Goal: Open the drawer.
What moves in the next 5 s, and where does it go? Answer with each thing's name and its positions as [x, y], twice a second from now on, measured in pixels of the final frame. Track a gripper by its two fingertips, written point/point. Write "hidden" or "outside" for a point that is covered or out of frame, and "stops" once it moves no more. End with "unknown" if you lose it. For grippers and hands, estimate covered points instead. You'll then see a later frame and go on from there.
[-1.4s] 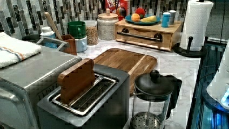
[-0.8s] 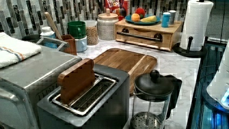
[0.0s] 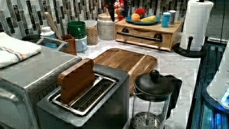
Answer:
wooden drawer with black handle: [145, 35] [145, 35] [145, 35] [145, 35] [145, 35] [145, 35] [145, 35] [145, 35] [145, 35] [144, 35] [141, 38]
black robot gripper: [113, 21]/[127, 16] [125, 23]/[133, 18] [128, 21]/[135, 15] [129, 20]/[137, 14] [125, 24]/[133, 18] [129, 37]/[136, 31] [133, 42]/[140, 35] [136, 46]/[142, 38] [134, 46]/[141, 38] [132, 45]/[140, 37] [124, 50]/[134, 42]

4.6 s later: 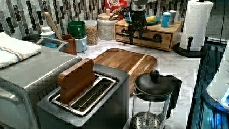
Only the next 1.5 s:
wooden drawer with black handle: [144, 35] [140, 39] [135, 43] [135, 43]
black robot gripper: [131, 45]/[140, 37] [122, 51]/[132, 44] [113, 58]/[123, 50] [115, 58]/[125, 50]

